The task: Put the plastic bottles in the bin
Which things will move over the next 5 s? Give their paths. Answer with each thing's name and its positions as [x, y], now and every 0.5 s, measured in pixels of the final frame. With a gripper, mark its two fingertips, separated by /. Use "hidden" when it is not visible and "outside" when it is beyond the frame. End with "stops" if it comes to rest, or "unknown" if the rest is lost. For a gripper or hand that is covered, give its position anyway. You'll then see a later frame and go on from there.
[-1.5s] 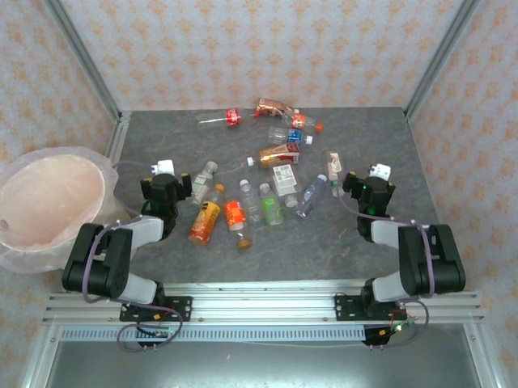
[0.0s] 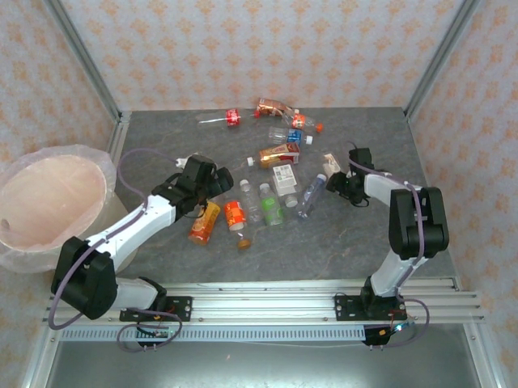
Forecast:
green-capped bottle with cream label: [332, 168] [339, 159] [336, 148] [289, 151] [264, 158] [251, 155] [173, 137] [101, 121] hidden [53, 190] [65, 198]
robot's left gripper: [199, 190]/[225, 178] [210, 187]/[237, 177] [230, 174]/[254, 164] [261, 160]/[282, 153] [246, 166]/[270, 156] [251, 160]/[265, 155] [183, 135]/[202, 129] [32, 151]/[55, 135] [23, 194]/[38, 176] [49, 199]/[62, 180] [71, 210]/[81, 191]
robot's right gripper: [331, 187]/[346, 194] [338, 190]/[347, 194] [334, 173]/[342, 176] [283, 183]/[291, 184] [264, 187]/[271, 187] [257, 188]/[272, 188] [285, 162]/[309, 163] [299, 163]/[326, 170] [300, 162]/[327, 169] [297, 164]/[325, 170] [296, 166]/[323, 172]

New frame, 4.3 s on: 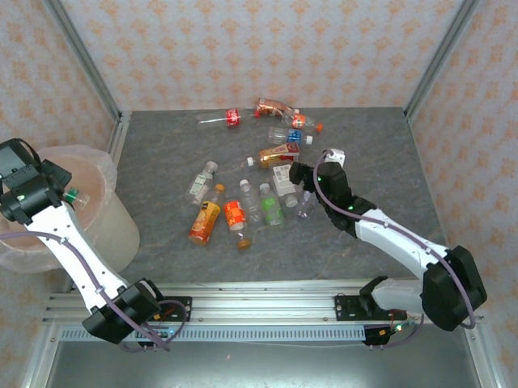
green-capped bottle with cream label: [44, 184] [65, 198] hidden hidden hidden hidden hidden hidden hidden hidden hidden
blue-tinted unlabeled bottle: [311, 196] [311, 196] [311, 196] [311, 196] [311, 196] [311, 196] [311, 195] [312, 195] [315, 189] [300, 169] [279, 164]
robot's left gripper: [38, 193]/[51, 175] [63, 208]/[74, 190] [80, 208]/[88, 189] [86, 203]/[96, 181] [77, 202]/[89, 174] [68, 202]/[84, 169] [147, 158]/[166, 139] [196, 151]/[221, 138] [202, 149]/[227, 136] [236, 152]/[261, 146] [256, 162]/[280, 156]
robot's right gripper: [298, 164]/[325, 171] [296, 164]/[324, 171] [296, 166]/[322, 173] [295, 168]/[322, 175] [296, 169]/[322, 175] [295, 181]/[322, 187] [300, 198]/[320, 207] [307, 211]/[326, 218] [313, 213]/[327, 216] [295, 187]/[306, 189] [273, 188]/[282, 187]

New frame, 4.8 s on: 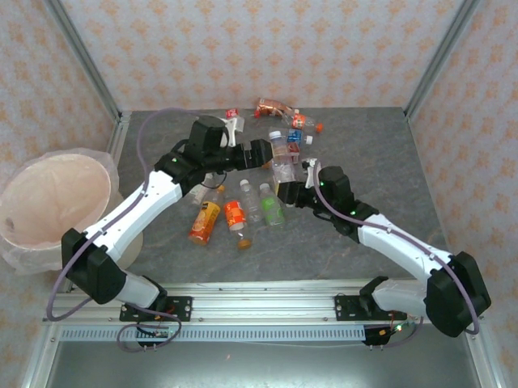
blue-tinted unlabeled bottle: [282, 163] [275, 165] [269, 167] [258, 164] [212, 166] [160, 163] [57, 166] [49, 184] hidden hidden hidden
robot's left gripper: [248, 157]/[272, 151] [259, 163]/[282, 155] [259, 162]/[275, 156] [249, 156]/[262, 152] [197, 150]/[212, 143] [136, 146]/[154, 139] [35, 169]/[56, 156] [32, 198]/[50, 185] [50, 210]/[67, 195] [71, 218]/[91, 198] [63, 212]/[86, 187]
robot's right gripper: [278, 186]/[288, 186] [265, 193]/[275, 190] [263, 190]/[274, 186] [253, 190]/[274, 181] [276, 178]/[303, 174] [294, 171]/[323, 177] [285, 167]/[315, 171] [281, 169]/[311, 171] [281, 172]/[310, 173] stops

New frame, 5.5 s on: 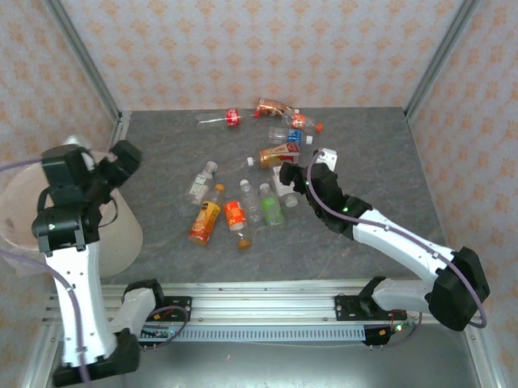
slim clear bottle with white label: [201, 184] [201, 184] [201, 184] [200, 184] [196, 184] [190, 178] [178, 157] [158, 137] hidden hidden [16, 217]
robot's left gripper: [106, 174]/[130, 149] [191, 150]/[222, 144] [188, 170]/[217, 171] [188, 179]/[214, 181] [181, 186]/[203, 185] [185, 189]/[201, 188] [177, 158]/[193, 155] [138, 128]/[157, 122] [82, 135]/[105, 129] [32, 191]/[53, 179] [17, 234]/[34, 219]
robot's right gripper: [289, 164]/[318, 171] [297, 166]/[325, 175] [307, 172]/[335, 181] [308, 175]/[336, 183] [309, 176]/[337, 185] [307, 178]/[335, 186] [306, 176]/[334, 185] [296, 173]/[324, 178] [279, 176]/[307, 174] [271, 171]/[299, 167] [267, 171]/[295, 166]

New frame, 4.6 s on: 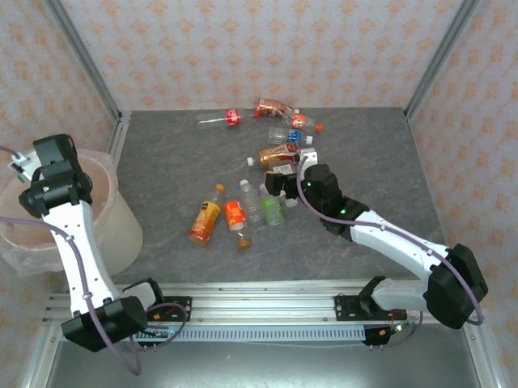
wide square bottle with white label: [285, 182] [285, 182] [285, 182] [285, 182] [285, 182] [285, 182] [285, 182] [288, 180] [289, 180] [291, 176] [290, 166]
green-label bottle: [271, 205] [271, 205] [271, 205] [271, 205] [271, 205] [271, 205] [271, 205] [271, 205] [274, 210] [275, 214] [274, 216]
robot's left gripper: [32, 203]/[52, 191] [16, 239]/[31, 223] [21, 237]/[40, 216] [14, 230]/[36, 204] [72, 186]/[100, 159] [148, 161]/[176, 144] [175, 160]/[202, 145] [175, 161]/[203, 146] [175, 161]/[203, 146] [179, 159]/[207, 145] [201, 159]/[228, 149]
robot's right gripper: [270, 173]/[297, 168] [267, 170]/[294, 165] [267, 171]/[294, 166] [267, 172]/[294, 168] [272, 170]/[299, 170] [282, 185]/[309, 185] [276, 188]/[303, 184] [280, 183]/[306, 182] [277, 187]/[303, 184] [284, 187]/[305, 185] [285, 178]/[306, 176]

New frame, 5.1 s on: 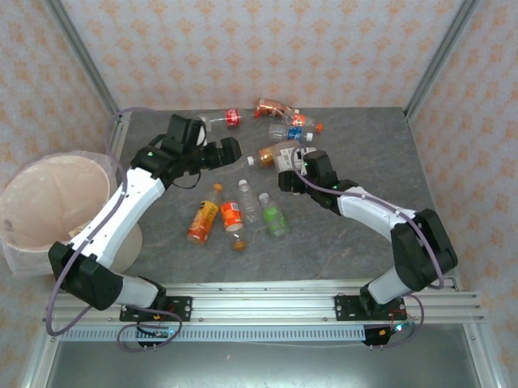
wide square bottle with white label: [289, 164] [273, 160] [270, 160] [265, 157] [242, 147] [185, 146] hidden hidden hidden hidden hidden
robot's left gripper: [209, 160]/[237, 151] [255, 164]/[280, 158] [260, 159]/[275, 153] [262, 155]/[274, 150] [234, 143]/[247, 137] [171, 141]/[188, 134] [79, 155]/[100, 145] [41, 199]/[59, 186] [50, 216]/[72, 196] [75, 192]/[97, 164] [150, 155]/[174, 135]
robot's right gripper: [283, 177]/[304, 175] [263, 175]/[281, 171] [258, 173]/[275, 170] [259, 175]/[279, 170] [271, 172]/[295, 163] [283, 167]/[310, 164] [281, 162]/[309, 162] [282, 163]/[310, 163] [283, 164]/[311, 163] [281, 177]/[308, 175] [271, 214]/[295, 207]

